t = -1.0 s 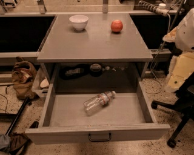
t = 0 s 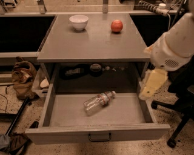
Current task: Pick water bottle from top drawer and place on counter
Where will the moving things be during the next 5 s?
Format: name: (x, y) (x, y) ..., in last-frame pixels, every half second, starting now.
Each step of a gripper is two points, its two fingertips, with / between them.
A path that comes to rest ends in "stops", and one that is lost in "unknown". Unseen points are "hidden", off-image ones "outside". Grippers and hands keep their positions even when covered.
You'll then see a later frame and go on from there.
clear plastic water bottle: (99, 102) (99, 102) (99, 102) (99, 102) (99, 102) (99, 102) (99, 102) (99, 102) (99, 102) (101, 103) (107, 99)
white robot gripper with yellow fingers: (143, 98)/(144, 51) (121, 104)/(126, 63) (120, 105)/(125, 64) (111, 109)/(112, 72) (106, 111)/(104, 78) (107, 112)/(102, 80) (107, 113)/(101, 83) (106, 113)/(100, 85) (105, 112)/(99, 89) (104, 107)/(102, 93) (109, 104)/(108, 92)

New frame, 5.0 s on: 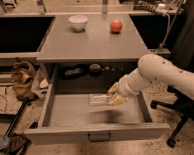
clear plastic water bottle: (107, 99) (110, 84) (105, 66) (92, 59) (89, 53) (90, 48) (92, 44) (91, 42) (88, 46) stops
white robot gripper with yellow fingers: (109, 104)/(108, 92) (113, 89)/(112, 77) (106, 69)/(105, 59) (96, 62)/(93, 52) (93, 56)/(90, 46) (93, 52)/(91, 42) (94, 47)/(93, 38) (94, 45)/(93, 37) (90, 49)/(89, 41) stops

